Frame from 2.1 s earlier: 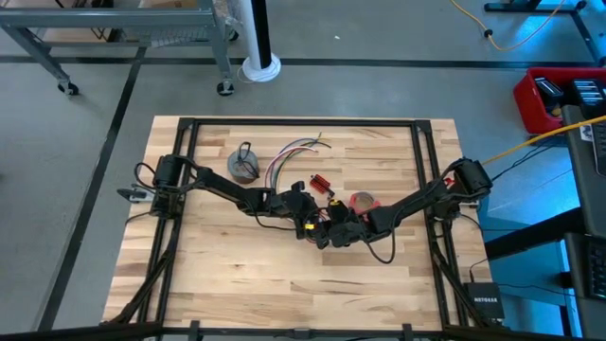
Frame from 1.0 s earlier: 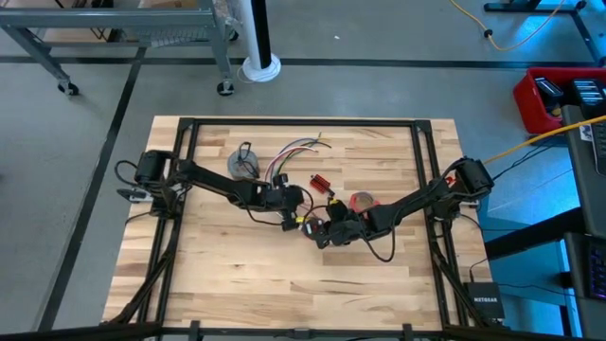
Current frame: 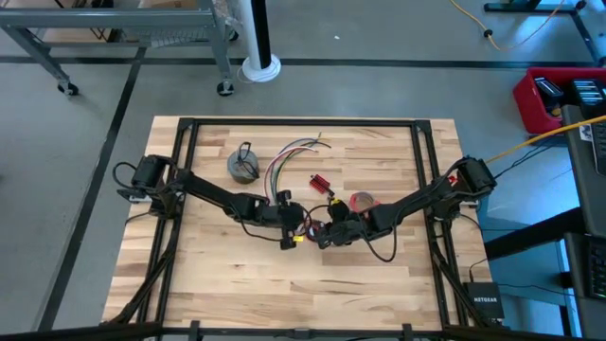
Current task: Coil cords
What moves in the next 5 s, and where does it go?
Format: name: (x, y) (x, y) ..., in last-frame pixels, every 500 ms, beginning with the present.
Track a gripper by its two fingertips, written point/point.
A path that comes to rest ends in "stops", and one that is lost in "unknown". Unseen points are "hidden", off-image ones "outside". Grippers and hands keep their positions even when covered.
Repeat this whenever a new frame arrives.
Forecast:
robot's left gripper: (305, 221)/(305, 221) (299, 237)/(299, 237) (304, 251)/(304, 251) (299, 265)/(299, 265) (307, 274)/(307, 274) (318, 271)/(318, 271) (323, 254)/(323, 254) stops
robot's right gripper: (324, 233)/(324, 232) (325, 233)/(325, 233) (324, 234)/(324, 233) (324, 234)/(324, 233) (324, 233)/(324, 233) (324, 233)/(324, 233) (323, 234)/(324, 233) (318, 235)/(318, 235) (317, 243)/(320, 241) (320, 239)/(324, 236) (321, 239)/(326, 236)

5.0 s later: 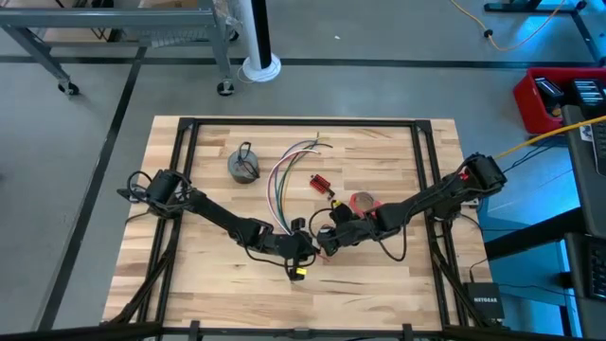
robot's right gripper: (321, 239)/(326, 236) (325, 247)/(329, 243) (321, 254)/(325, 250) (323, 258)/(326, 254) (314, 249)/(318, 244) (313, 246)/(316, 243) (314, 246)/(314, 246) (313, 248)/(314, 247) (314, 253)/(314, 252) (317, 259)/(317, 259) (316, 262)/(316, 261)

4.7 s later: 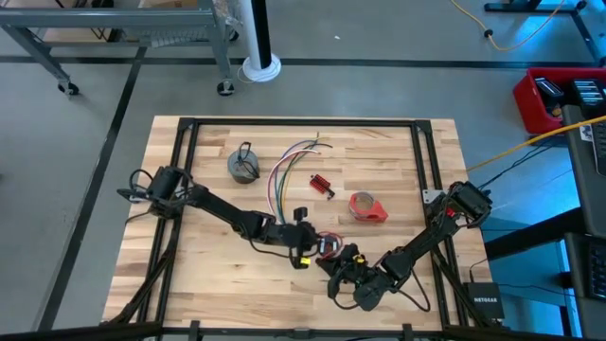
robot's left gripper: (323, 238)/(323, 242) (325, 245)/(325, 245) (325, 246)/(325, 247) (324, 246)/(324, 246) (323, 249)/(323, 249) (323, 252)/(323, 252) (323, 253)/(323, 253) (322, 257)/(322, 257) stops
robot's right gripper: (317, 260)/(317, 260) (316, 262)/(316, 262) (316, 268)/(316, 267) (333, 276)/(333, 276) (351, 251)/(351, 251) (346, 228)/(347, 228) (329, 227)/(329, 227) (319, 226)/(320, 226) (315, 235)/(315, 234) stops

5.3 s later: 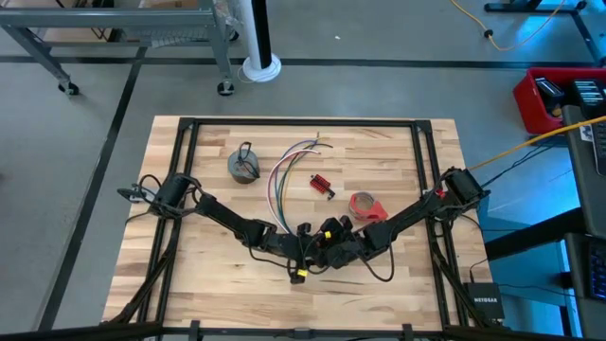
robot's left gripper: (323, 255)/(323, 263) (319, 252)/(318, 257) (302, 240)/(302, 245) (313, 238)/(313, 243) (314, 235)/(314, 240) (316, 231)/(316, 236) (315, 239)/(314, 244) (316, 238)/(315, 243) (316, 238)/(315, 243) (312, 233)/(312, 238) (311, 240)/(311, 245)

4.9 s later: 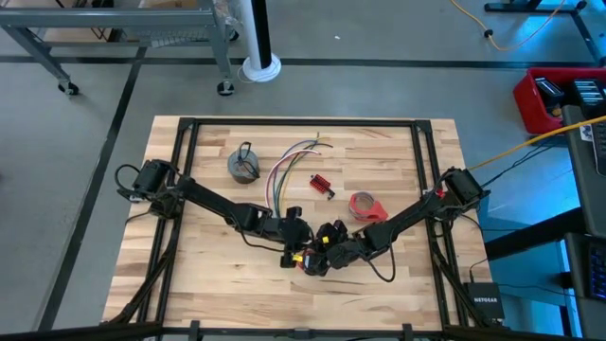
robot's left gripper: (311, 240)/(311, 245) (316, 238)/(315, 243) (310, 239)/(310, 244) (315, 239)/(315, 244) (316, 240)/(316, 241) (315, 236)/(315, 237) (314, 236)/(314, 236) stops
robot's right gripper: (310, 245)/(310, 245) (308, 246)/(308, 245) (308, 246)/(309, 245) (308, 246)/(308, 245) (308, 246)/(308, 245) (307, 251)/(310, 247) (307, 255)/(312, 249) (308, 250)/(311, 245) (308, 260)/(311, 255) stops

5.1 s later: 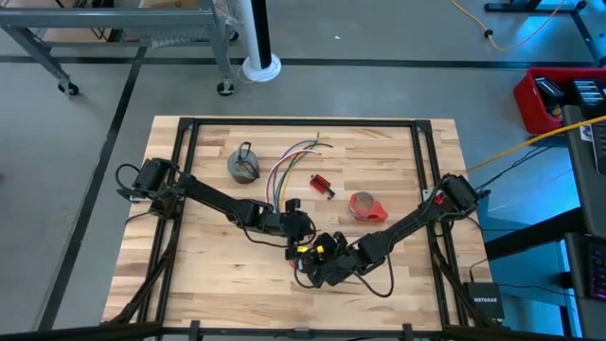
robot's left gripper: (313, 232)/(313, 232) (313, 232)/(313, 232) (313, 231)/(313, 231) (310, 229)/(310, 229) (295, 233)/(295, 233) (291, 242)/(291, 242) (287, 261)/(287, 261) (290, 264)/(290, 264) (291, 264)/(291, 264) (293, 265)/(293, 266) (296, 269)/(296, 269)
robot's right gripper: (307, 259)/(311, 254) (308, 259)/(308, 259) (308, 260)/(308, 260) (311, 259)/(311, 258) (311, 257)/(312, 257) (312, 255)/(312, 255) (312, 255)/(312, 255) (311, 254)/(311, 254) (320, 262)/(320, 262) (320, 268)/(320, 268) (318, 268)/(318, 268)

